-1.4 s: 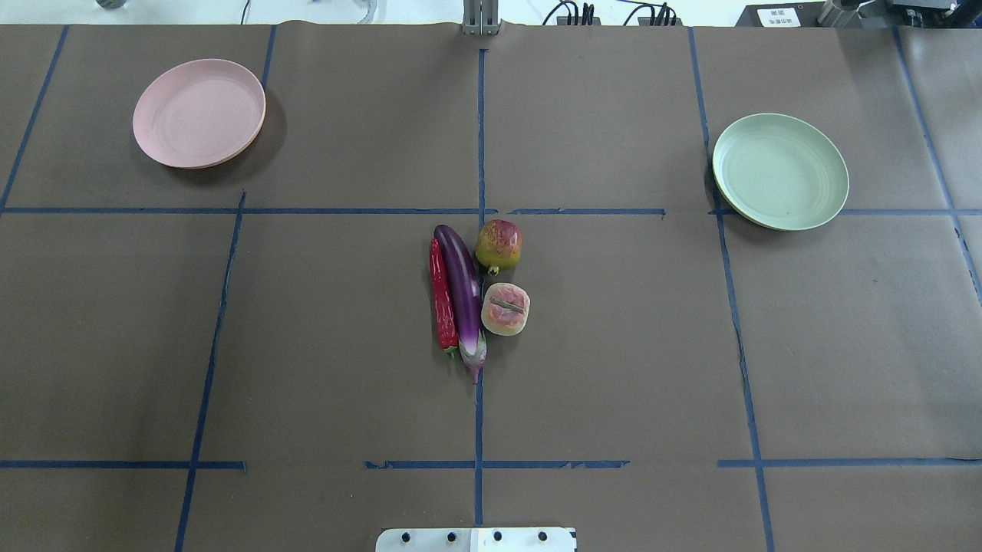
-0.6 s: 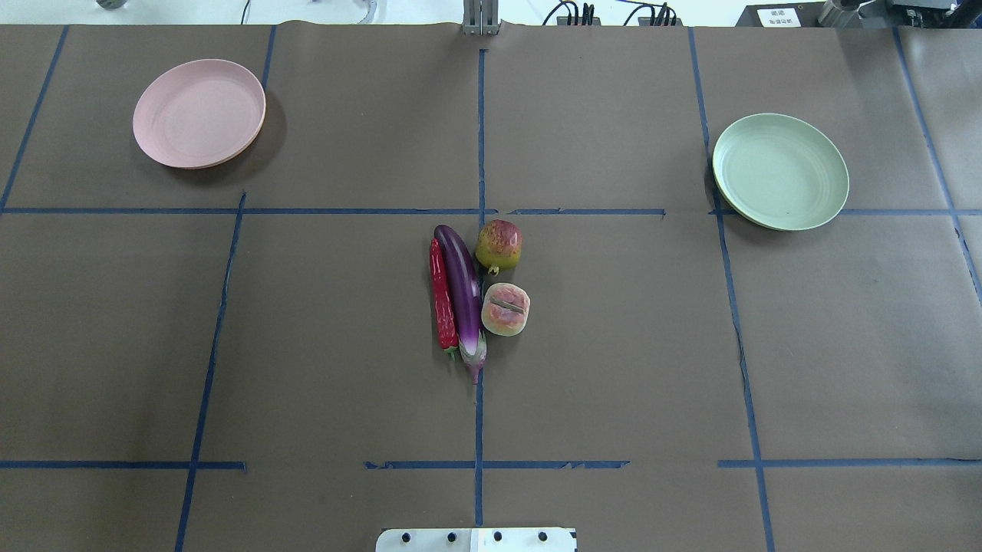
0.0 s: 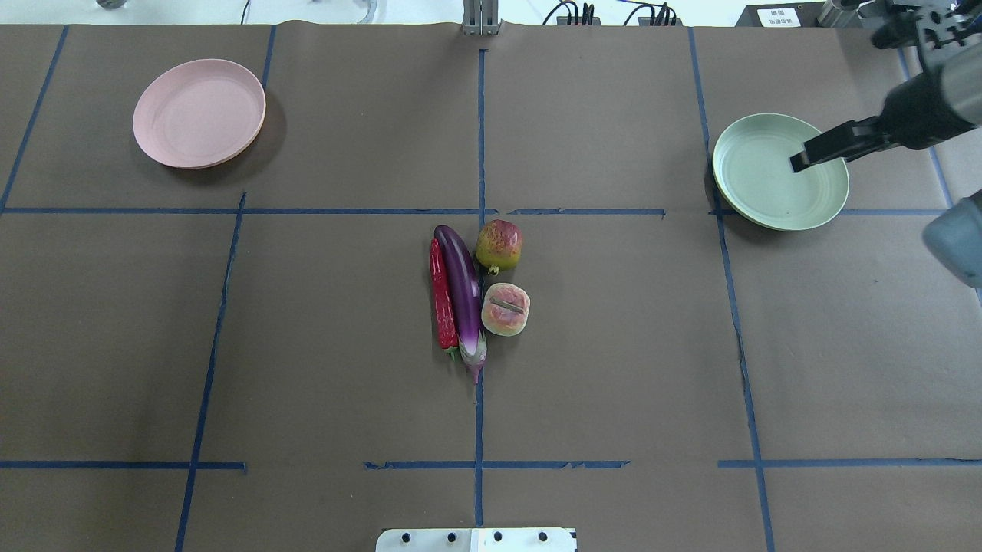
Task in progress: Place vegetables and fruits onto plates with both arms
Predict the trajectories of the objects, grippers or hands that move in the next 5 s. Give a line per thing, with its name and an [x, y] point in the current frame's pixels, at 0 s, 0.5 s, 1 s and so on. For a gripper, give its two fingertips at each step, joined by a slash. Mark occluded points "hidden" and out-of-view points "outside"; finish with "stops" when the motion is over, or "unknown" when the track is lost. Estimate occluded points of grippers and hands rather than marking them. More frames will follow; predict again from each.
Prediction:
red-green pomegranate: [499, 245] [499, 245] [499, 245] [499, 243] [501, 237] [503, 232] [637, 179] [767, 159] [796, 174] [795, 181] hidden
robot's right gripper: [784, 168]/[832, 158] [583, 203]/[639, 199] [485, 210]/[544, 206] [463, 219]/[520, 215] [472, 248]/[525, 242] [480, 235]/[524, 230] [593, 171]/[636, 161] [748, 168]/[784, 153] [770, 181]/[812, 162] [730, 151]/[778, 139] [590, 197]/[647, 196]

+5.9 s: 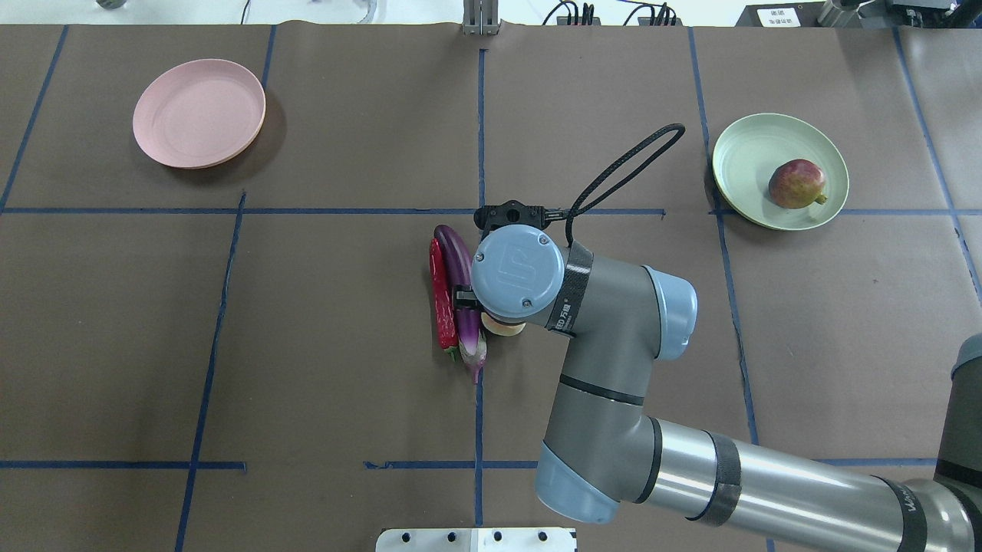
pale pink peach: [505, 308] [505, 308] [502, 308] [513, 282] [607, 193] [715, 146] [762, 137] [758, 137] [748, 137] stops
robot's left gripper: outside outside outside outside outside outside outside outside outside outside/[17, 164] [188, 200]/[242, 211]
robot's right gripper: [478, 305]/[538, 305] [482, 310]/[540, 310] [474, 310]/[531, 310] [483, 291]/[526, 292] [574, 192]/[617, 188] [706, 141]/[745, 127] [746, 143]/[782, 127] [795, 102]/[845, 88] [949, 92]/outside outside outside

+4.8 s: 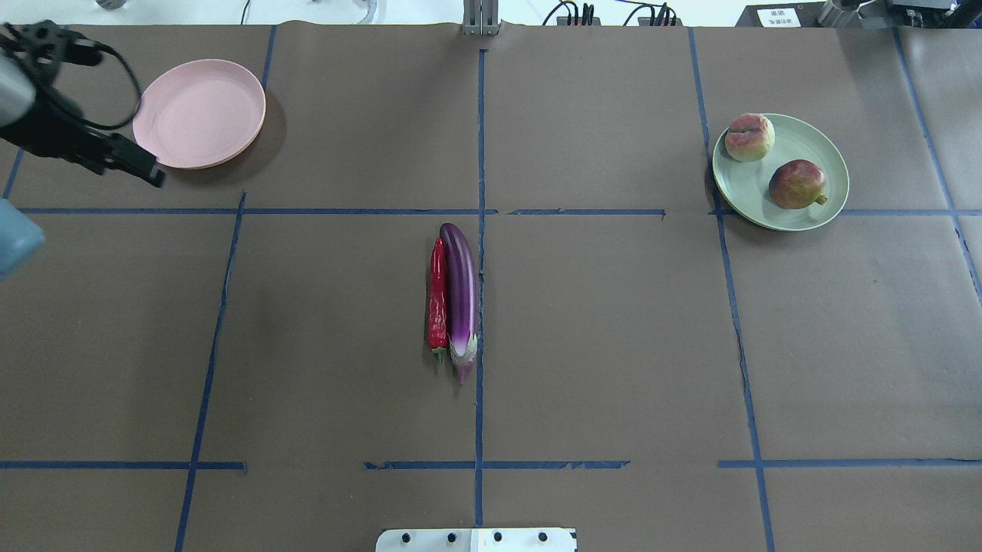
purple eggplant: [462, 297] [462, 297] [462, 297] [462, 297] [466, 284] [407, 206] [281, 129] [208, 100] stops
robot's left gripper: [102, 171]/[155, 183] [287, 241]/[345, 246] [406, 287]/[465, 284] [440, 298]/[493, 294] [459, 295]/[480, 293] [424, 213]/[442, 210] [255, 110]/[273, 109] [190, 96]/[207, 97] [178, 87]/[229, 92] [235, 144]/[292, 142] [351, 256]/[407, 250]

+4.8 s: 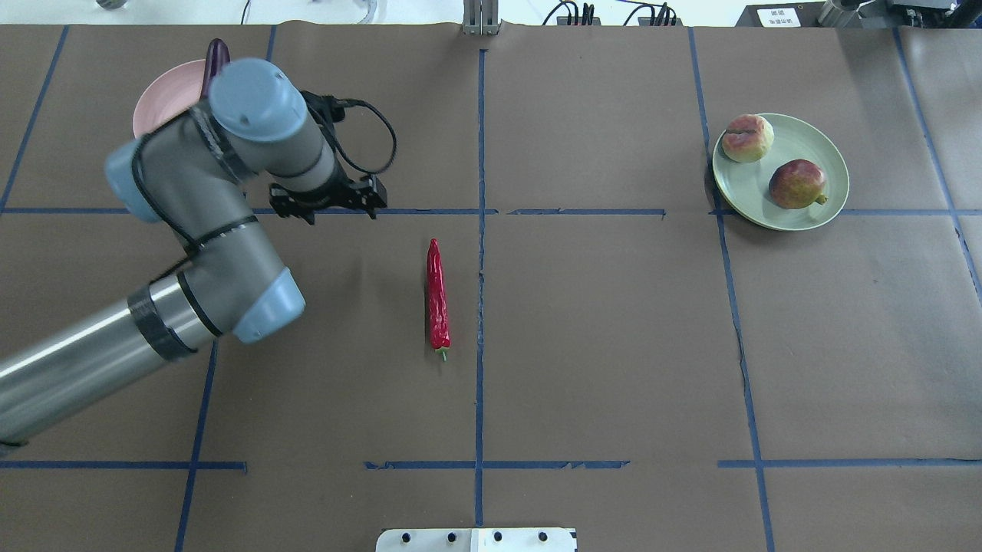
red chili pepper: [437, 299] [437, 299] [437, 299] [437, 299] [375, 227] [265, 127] [180, 89] [166, 97] [172, 98] stops
robot's left gripper: [312, 217]/[368, 212] [381, 284]/[436, 277] [407, 324]/[460, 319] [423, 340]/[457, 337] [388, 284]/[406, 281] [254, 161]/[273, 159] [160, 120]/[179, 122] [126, 114]/[177, 125] [38, 71]/[93, 82] outside outside

